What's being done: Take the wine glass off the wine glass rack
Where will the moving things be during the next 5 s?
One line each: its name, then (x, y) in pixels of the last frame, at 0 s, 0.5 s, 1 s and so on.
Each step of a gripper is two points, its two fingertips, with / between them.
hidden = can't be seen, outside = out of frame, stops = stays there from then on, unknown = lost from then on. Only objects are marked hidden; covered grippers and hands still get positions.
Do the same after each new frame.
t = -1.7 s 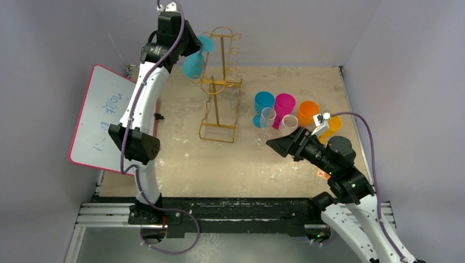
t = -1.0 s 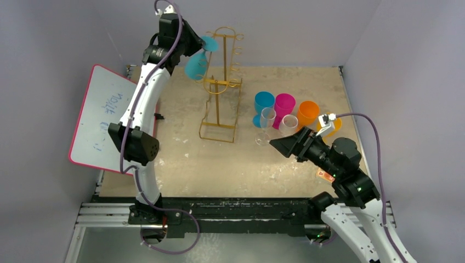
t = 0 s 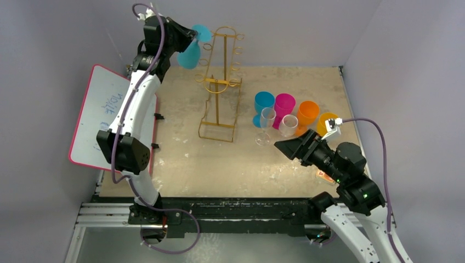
blue plastic wine glass: (193, 49) (168, 71) (151, 94) (167, 123) (188, 145) (199, 144) (226, 152) (236, 153) (241, 151) (244, 148) (241, 147)
robot's left gripper: (195, 32)/(196, 32) (176, 45)/(176, 44) (153, 82)/(154, 81) (170, 111)/(170, 111) (190, 136)/(191, 135) (198, 133)/(198, 132) (227, 145)/(227, 145) (234, 147)/(235, 147) (238, 146)/(238, 146) (236, 150)/(241, 150) (241, 153)/(242, 153)
robot's right gripper: (276, 142)/(287, 147) (278, 141)/(289, 145) (285, 140)/(294, 142) (284, 133)/(294, 135) (280, 130)/(289, 130) (255, 135)/(264, 137) (255, 134)/(262, 135) (252, 139)/(257, 140) (248, 147)/(249, 147) (250, 144)/(250, 144) (251, 142)/(255, 143)

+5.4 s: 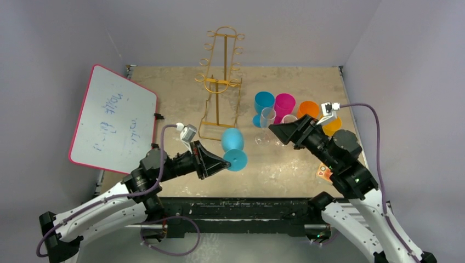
blue plastic wine glass: (233, 147) (234, 149) (234, 151) (234, 151) (234, 150) (237, 151) (237, 152) (237, 153) (237, 152) (238, 151) (243, 147)
robot's left gripper: (230, 162)/(230, 162) (226, 173)/(226, 174) (223, 175)/(223, 177) (219, 177)/(218, 178) (218, 175)/(217, 176) (214, 172)/(214, 173) (214, 172)/(214, 174) (214, 171)/(213, 178) (215, 168)/(214, 183) (211, 156)/(215, 178) (195, 141)/(210, 157)
robot's right gripper: (269, 125)/(279, 128) (252, 125)/(265, 126) (253, 118)/(267, 115) (241, 136)/(242, 133) (242, 137)/(241, 135) (242, 139)/(242, 138) (242, 140)/(242, 140) (241, 141)/(241, 141) (240, 140)/(240, 140) (241, 143)/(241, 143) (244, 137)/(244, 137)

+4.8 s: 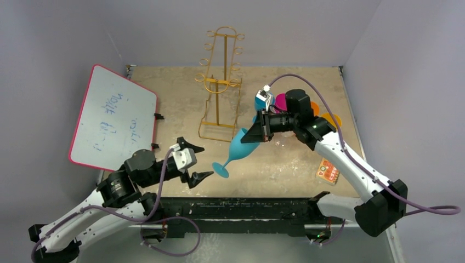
blue plastic wine glass: (240, 150) (248, 145) (255, 148) (272, 157) (291, 154) (302, 149) (306, 145) (309, 141) (307, 141) stops
robot's left gripper: (205, 149)/(214, 170) (177, 136)/(197, 143) (158, 138)/(179, 134) (157, 136)/(178, 132) (160, 135)/(181, 131) (159, 134)/(180, 129) (159, 134)/(181, 130) (163, 134)/(186, 129) (160, 134)/(182, 129) (162, 136)/(183, 130) (159, 139)/(182, 133)
robot's right gripper: (241, 140)/(241, 140) (248, 136)/(248, 136) (251, 140)/(251, 140) (266, 151)/(266, 151) (285, 146)/(285, 146) (300, 138)/(300, 138) (304, 132)/(304, 132) (303, 132)/(303, 132) (300, 132)/(300, 132) stops

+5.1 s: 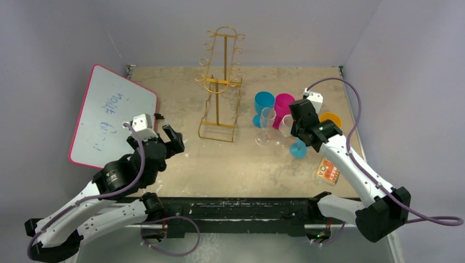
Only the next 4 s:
robot's left gripper: (157, 140)/(180, 133) (153, 140)/(176, 133) (153, 140)/(176, 133) (152, 140)/(175, 132) (146, 137)/(171, 127) (132, 123)/(160, 112) (98, 106)/(124, 90) (102, 112)/(126, 94) (98, 117)/(122, 98)
robot's right gripper: (299, 128)/(301, 129) (299, 128)/(301, 129) (298, 122)/(303, 123) (273, 128)/(285, 125) (259, 135)/(269, 124) (276, 114)/(294, 103) (301, 101)/(326, 102) (315, 89)/(343, 90) (318, 75)/(346, 82)

